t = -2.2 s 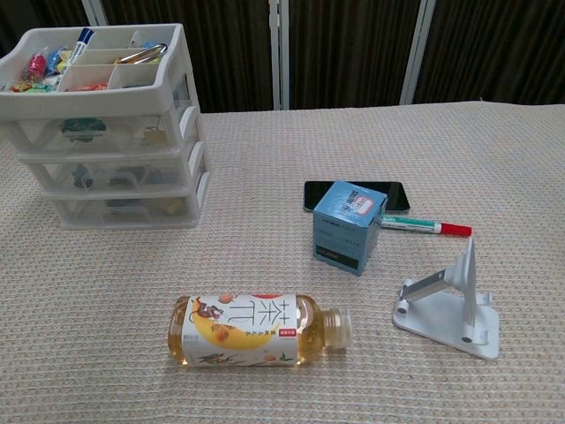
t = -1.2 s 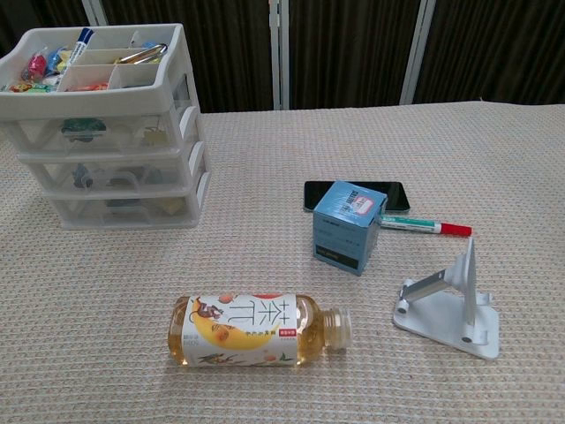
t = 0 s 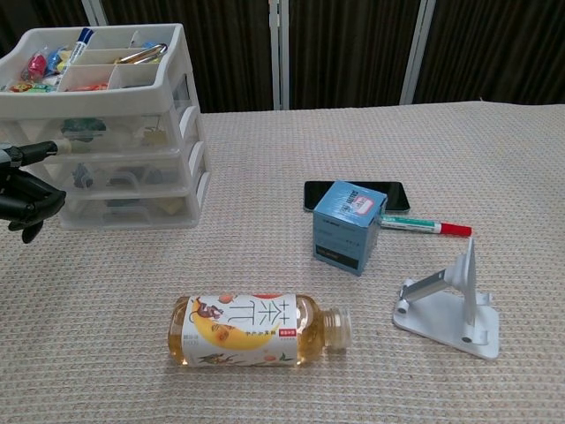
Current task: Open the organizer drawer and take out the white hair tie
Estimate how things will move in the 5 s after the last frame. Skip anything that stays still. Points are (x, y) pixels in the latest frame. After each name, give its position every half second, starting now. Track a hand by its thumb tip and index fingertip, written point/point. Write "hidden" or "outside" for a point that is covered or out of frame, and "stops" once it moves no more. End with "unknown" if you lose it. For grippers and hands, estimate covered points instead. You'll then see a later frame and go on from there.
clear plastic organizer drawer: (102, 124) (104, 122) (107, 121) (106, 123) (103, 129) (102, 130) (102, 130) (102, 130) (102, 131) (98, 139) (92, 151)
white hair tie with black loop: hidden hidden hidden hidden (123, 123) (123, 124) (123, 124) (123, 124) (122, 125) (119, 132) (113, 143)
five-fingered robot hand: (26, 242)/(91, 147) (55, 239)/(113, 144) (67, 240)/(124, 148) (70, 242)/(127, 149) (61, 257)/(127, 160) (21, 233)/(83, 119) (0, 202)/(52, 99) (0, 184)/(46, 111) (0, 194)/(51, 130) (0, 196)/(46, 147) (0, 205)/(43, 159)

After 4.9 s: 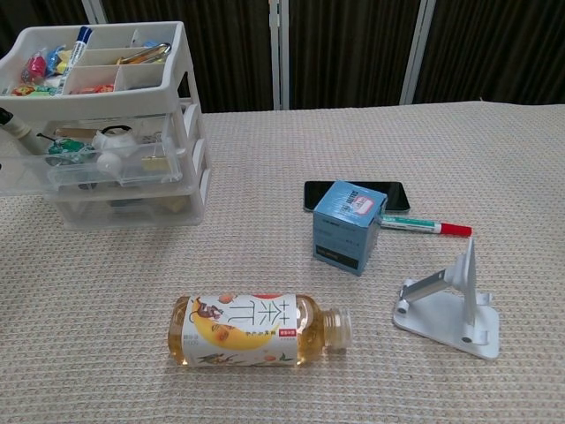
clear plastic organizer drawer: (93, 149) (88, 158) (87, 163) stops
white hair tie with black loop: (115, 142) (111, 151) (109, 156) (109, 157) (109, 157) (109, 157) (109, 157) (111, 157) (112, 156) stops
five-fingered robot hand: (0, 203)/(44, 158) (0, 210)/(39, 166) (0, 194)/(27, 154) (0, 150)/(17, 111) (15, 115)/(27, 82) (48, 129)/(54, 107) (71, 146)/(79, 127) (89, 160)/(99, 143) (97, 162)/(105, 151) (101, 159)/(102, 153) (102, 156)/(101, 152)

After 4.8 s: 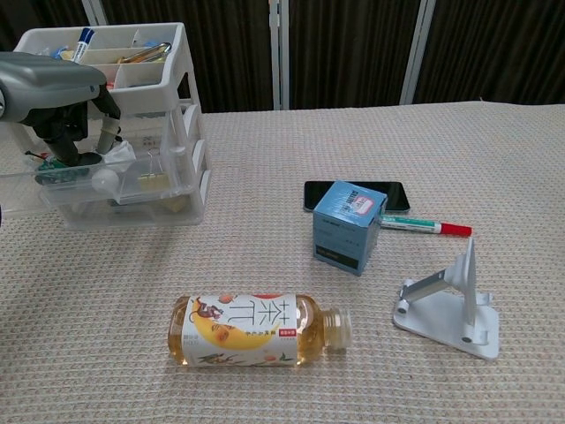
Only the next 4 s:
white hair tie with black loop: (115, 155) (115, 150) (114, 139) (84, 99) (16, 125) (7, 186) (31, 238) (57, 262) (64, 260)
five-fingered robot hand: (102, 158)/(101, 154) (101, 154)/(101, 150) (98, 140)/(99, 137) (61, 102)/(63, 97) (10, 129)/(11, 121) outside outside outside outside

